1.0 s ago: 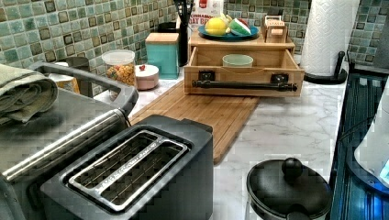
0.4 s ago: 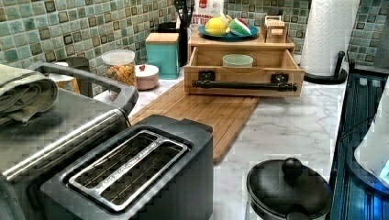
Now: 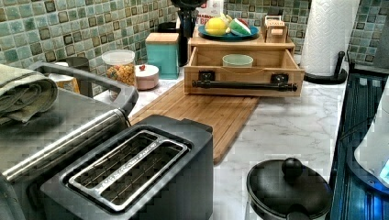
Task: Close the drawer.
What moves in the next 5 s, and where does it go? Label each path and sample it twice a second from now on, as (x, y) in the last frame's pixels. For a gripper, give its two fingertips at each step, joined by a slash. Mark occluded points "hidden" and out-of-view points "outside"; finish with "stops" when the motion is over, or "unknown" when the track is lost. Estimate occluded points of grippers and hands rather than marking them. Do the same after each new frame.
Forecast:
black robot gripper: (190, 37)/(187, 35) (199, 46)/(196, 44) (203, 60)/(201, 58) (217, 79)/(216, 77) (232, 98)/(231, 95) (238, 103)/(237, 101) (238, 101)/(237, 98) (241, 101)/(240, 99) (249, 103)/(248, 100) (251, 102)/(250, 100) (247, 97)/(247, 94)

